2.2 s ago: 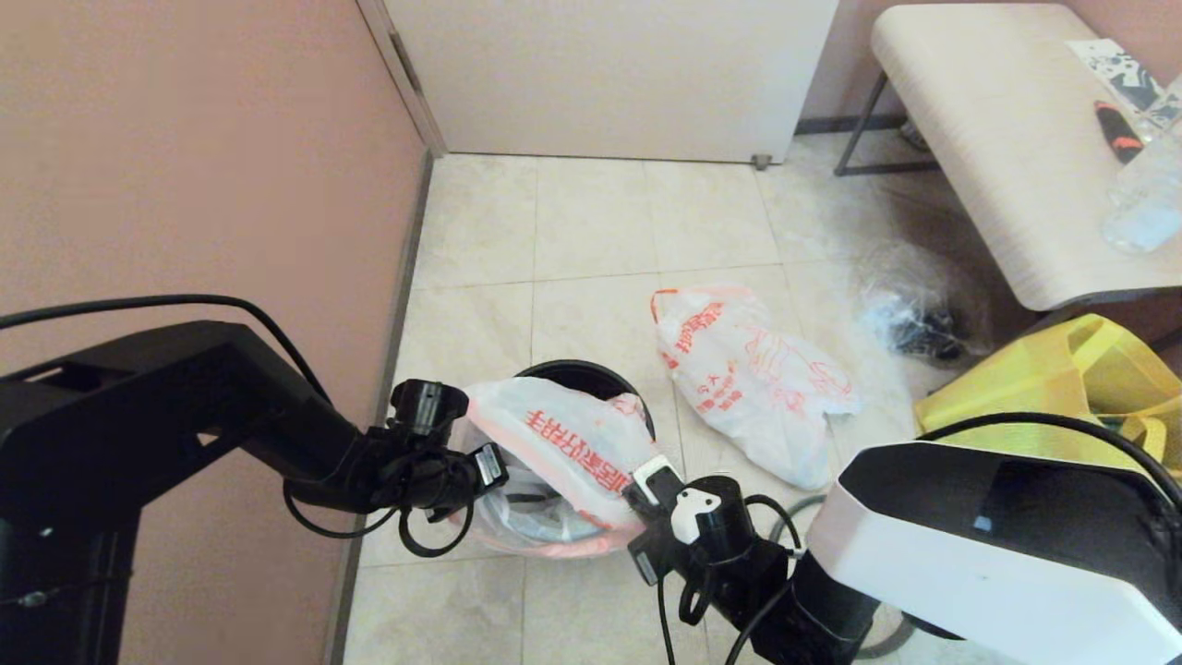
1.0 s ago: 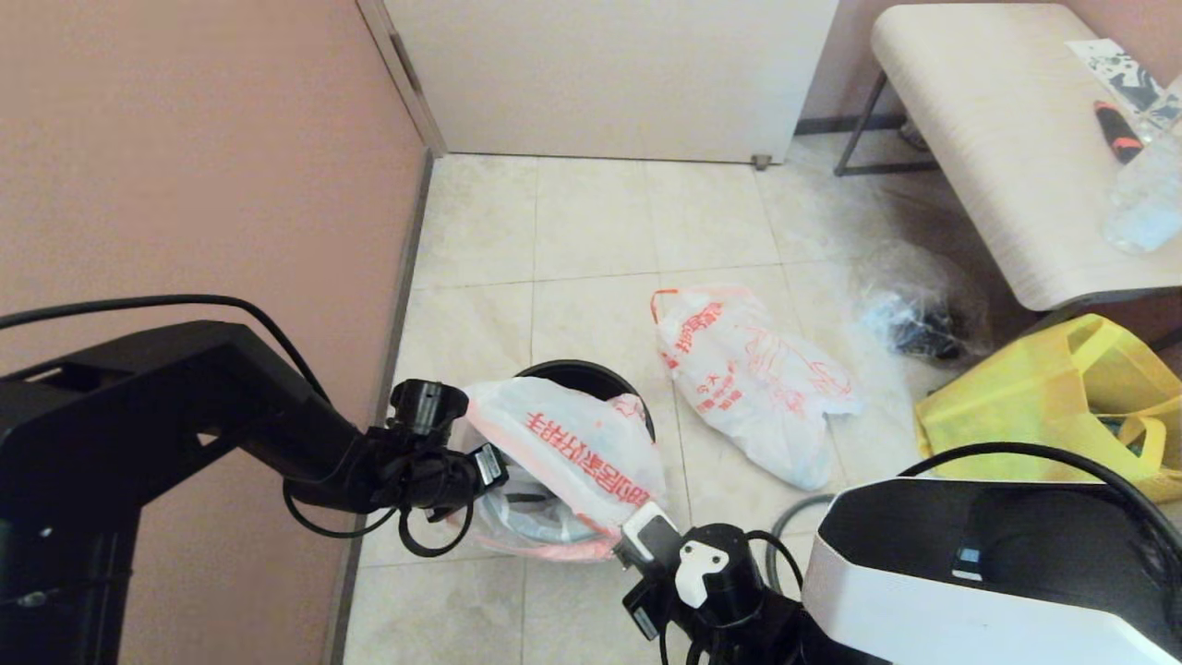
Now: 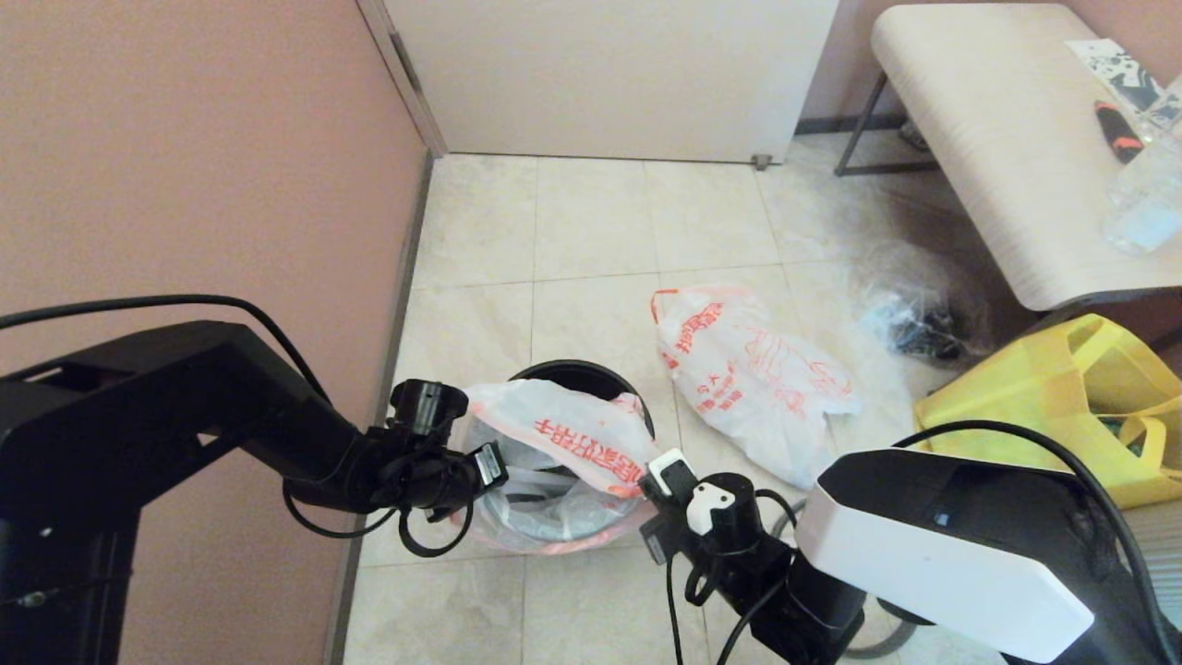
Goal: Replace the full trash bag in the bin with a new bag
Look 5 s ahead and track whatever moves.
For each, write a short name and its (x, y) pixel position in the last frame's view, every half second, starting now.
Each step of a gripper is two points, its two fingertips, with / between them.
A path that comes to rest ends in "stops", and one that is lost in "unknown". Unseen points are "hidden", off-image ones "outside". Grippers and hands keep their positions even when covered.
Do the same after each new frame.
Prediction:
black trash bin: (573, 456) (569, 453) (562, 450) (568, 466) (577, 484) (583, 514) (587, 554) stops
empty white plastic bag with red print: (560, 465) (556, 462) (556, 461) (561, 474) (568, 491) (575, 522) (582, 563) stops
robot's left gripper: (494, 486)/(501, 482) (494, 489)/(501, 485) (498, 494)/(505, 490) (504, 505)/(512, 502) (505, 507)/(512, 504) (505, 552)/(513, 551) (505, 571)/(513, 571) stops
robot's right gripper: (654, 488)/(656, 487) (662, 435)/(664, 435) (657, 406)/(658, 405) (654, 384)/(655, 384) (657, 384)/(658, 384) (654, 412)/(656, 411) (592, 454)/(624, 430) (565, 523)/(615, 472) (569, 512)/(600, 475) (585, 513)/(587, 512) (595, 507)/(596, 506)

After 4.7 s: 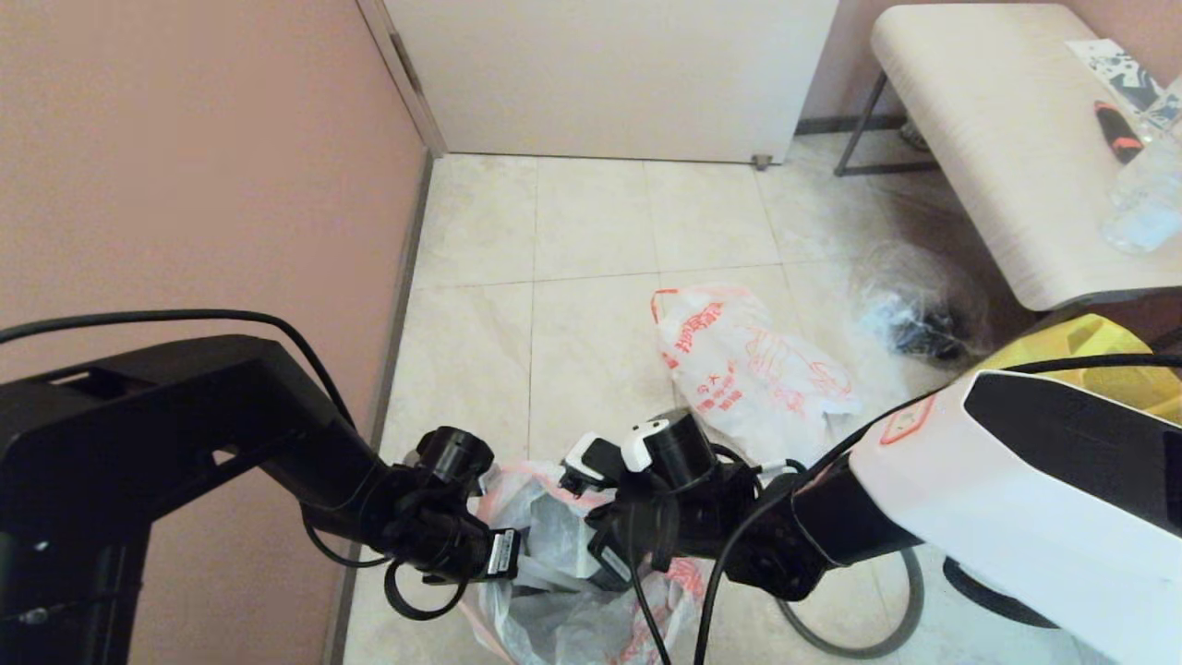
black trash bin: (584, 560) (584, 560) (584, 560) (584, 560) (584, 560) (585, 560) (588, 559) (590, 555) (592, 547) (594, 535) (595, 532)
empty white plastic bag with red print: (584, 563) (585, 563) (585, 564) (585, 565) (585, 565) (587, 566) (591, 566) (591, 555) (592, 545) (594, 535) (597, 528)
robot's left gripper: (506, 573)/(514, 573) (506, 573)/(514, 573) (506, 574)/(513, 574) (504, 574)/(512, 574) (504, 575)/(512, 575) (504, 576)/(512, 576) (505, 574)/(512, 574) (505, 573)/(513, 573) (506, 571)/(513, 570) (508, 550)/(515, 549) (509, 545)/(516, 544)
robot's right gripper: (590, 513)/(591, 512) (587, 508)/(600, 489) (578, 519)/(606, 467) (573, 532)/(604, 468) (585, 519)/(590, 508) (591, 517)/(592, 515) (640, 483)/(641, 481) (636, 433)/(637, 432) (635, 410)/(635, 409) (637, 420)/(638, 419) (633, 419)/(634, 419)

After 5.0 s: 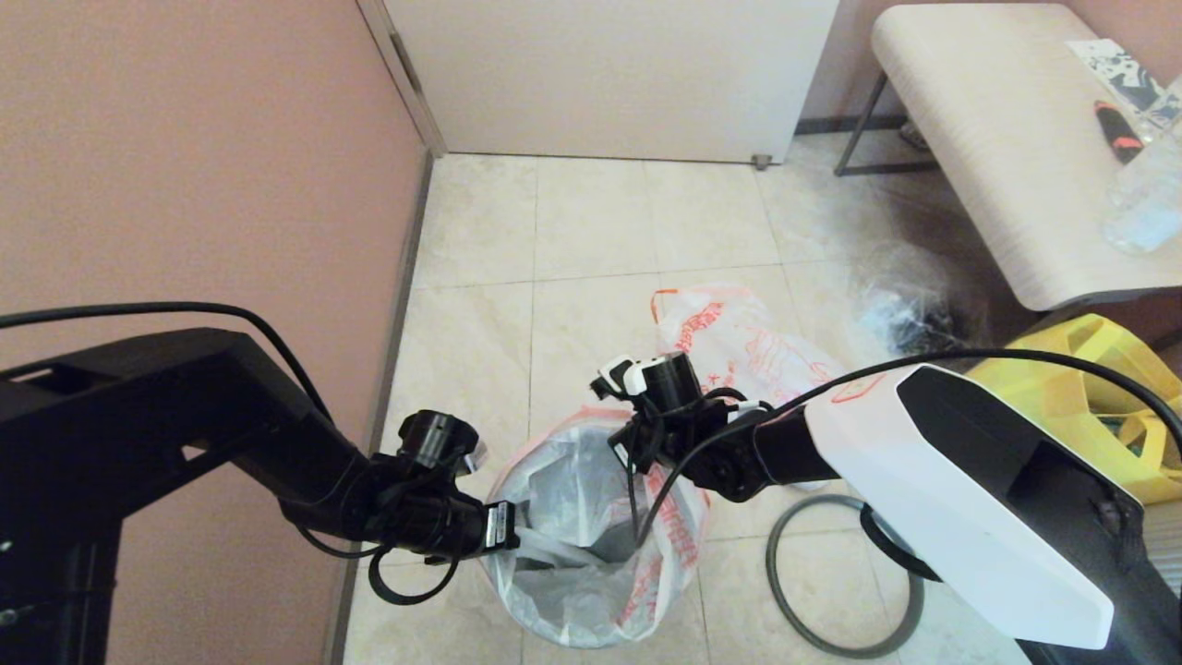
robot's left gripper: (509, 545)/(516, 544) (509, 546)/(517, 545) (509, 547)/(516, 545) (509, 547)/(516, 546) (509, 547)/(516, 546) (509, 548)/(516, 546) (509, 549)/(516, 548) (508, 544)/(516, 542) (506, 539)/(514, 537) (499, 538)/(522, 534) (483, 529)/(533, 520)
robot's right gripper: (633, 419)/(634, 419) (639, 417)/(640, 417) (636, 413)/(667, 394) (626, 420)/(678, 395) (621, 413)/(623, 412) (594, 420)/(596, 420) (590, 413)/(590, 412) (635, 404)/(636, 404) (665, 398)/(666, 397) (713, 439)/(714, 439) (757, 449)/(758, 448)

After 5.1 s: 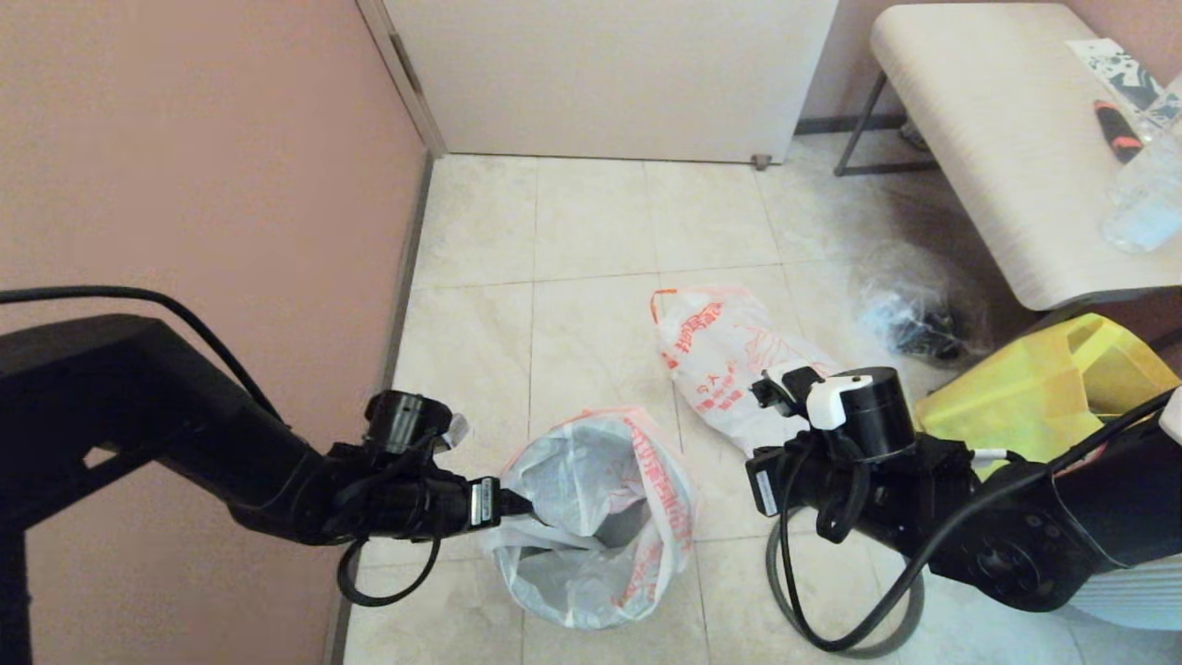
black trash bin: (593, 521) (593, 521) (593, 521) (580, 529) (568, 536) (562, 534) (569, 514) (569, 508) (587, 471) (591, 440) (590, 413)
empty white plastic bag with red print: (593, 519) (593, 519) (595, 519) (582, 527) (570, 536) (564, 534) (571, 514) (571, 508) (589, 467) (593, 436) (590, 405)
robot's left gripper: (475, 519)/(529, 509) (492, 498)/(527, 492) (559, 491)/(560, 491) (586, 496)/(588, 497) (571, 512)/(572, 513) (578, 502)/(579, 502) (587, 471)/(588, 471) (582, 476)/(583, 476) (609, 422)/(610, 422) (604, 377)/(605, 377) (597, 375)/(598, 375)
robot's right gripper: (760, 448)/(762, 448) (766, 458)/(767, 458) (836, 449)/(837, 449) (884, 441)/(886, 441) (898, 430)/(900, 430) (926, 411)/(928, 411) (960, 399)/(961, 399) (959, 404)/(960, 405) (939, 424)/(940, 424) (910, 431)/(911, 432) (914, 438)/(915, 438)

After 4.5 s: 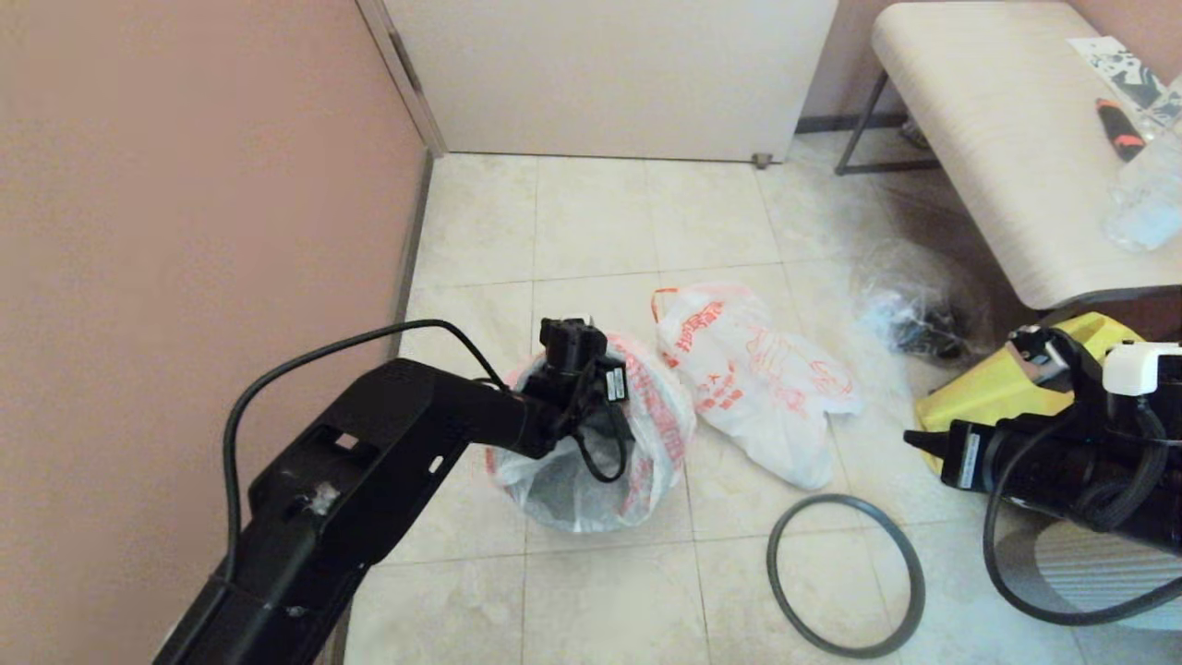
black trash bin: (591, 438) (590, 411) (588, 384) (587, 362) (587, 362) (591, 363) (599, 381) (591, 441) (574, 496) (559, 505) (558, 506)
empty white plastic bag with red print: (593, 434) (590, 403) (588, 372) (585, 347) (585, 347) (591, 352) (603, 377) (596, 438) (577, 494) (561, 504) (560, 504)
robot's left gripper: (603, 373)/(604, 373) (596, 375)/(597, 375) (589, 351)/(590, 351) (551, 390)/(566, 386) (505, 399)/(551, 374) (509, 408)/(548, 386) (528, 416)/(536, 412) (499, 472)/(508, 468) (486, 539)/(518, 527) (450, 565)/(514, 544) (466, 542)/(515, 530)
robot's right gripper: (910, 432)/(911, 432) (915, 438)/(917, 438) (924, 444)/(926, 444) (915, 461)/(916, 461) (915, 472)/(916, 472) (909, 477)/(910, 478) (908, 479)/(909, 480) (909, 492)/(910, 492) (910, 500)/(912, 501) (917, 511)/(918, 511) (920, 515)/(922, 515)

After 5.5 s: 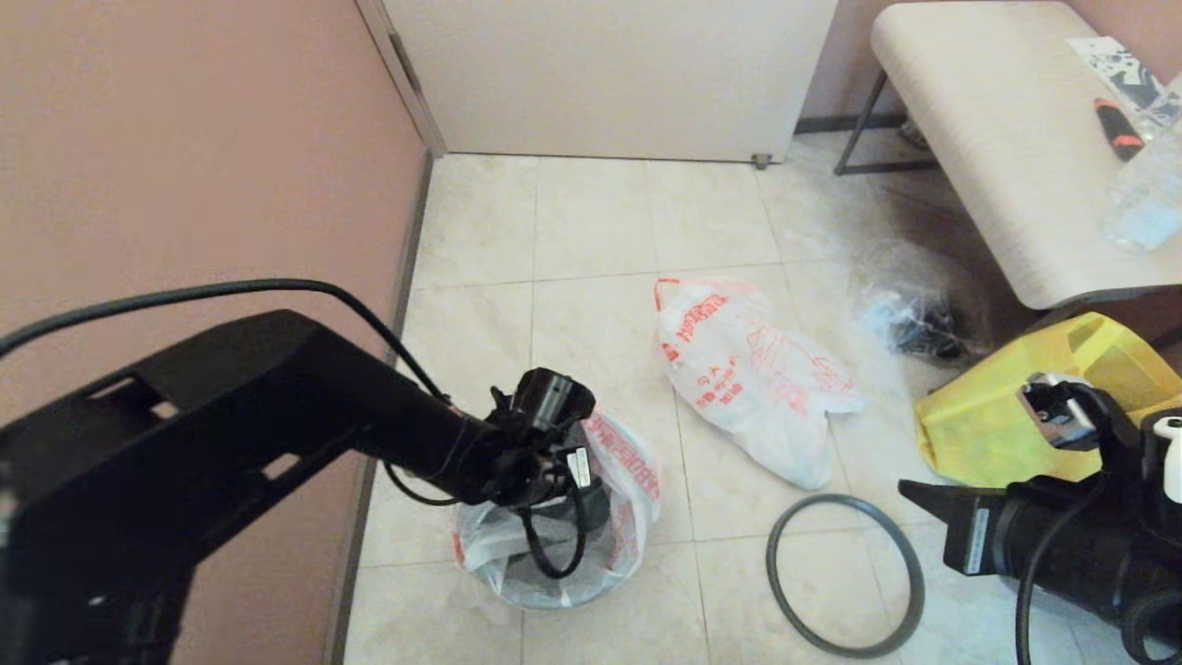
robot's left gripper: (557, 478)/(558, 477) (554, 505)/(555, 505) (548, 511)/(549, 511) (546, 513)/(548, 513) (554, 491)/(555, 491) (555, 484)/(556, 485) (538, 460)/(539, 460) (491, 423)/(493, 423) (486, 420)/(488, 420) (506, 432)/(508, 432) (512, 435)/(514, 435)
robot's right gripper: (903, 481)/(905, 481) (902, 465)/(903, 465) (918, 453)/(920, 453) (922, 453)/(923, 453) (924, 501)/(926, 501) (930, 506)/(932, 505) (946, 541)/(948, 540) (898, 545)/(899, 545) (885, 490)/(886, 490) (904, 510)/(905, 510) (884, 526)/(907, 514)

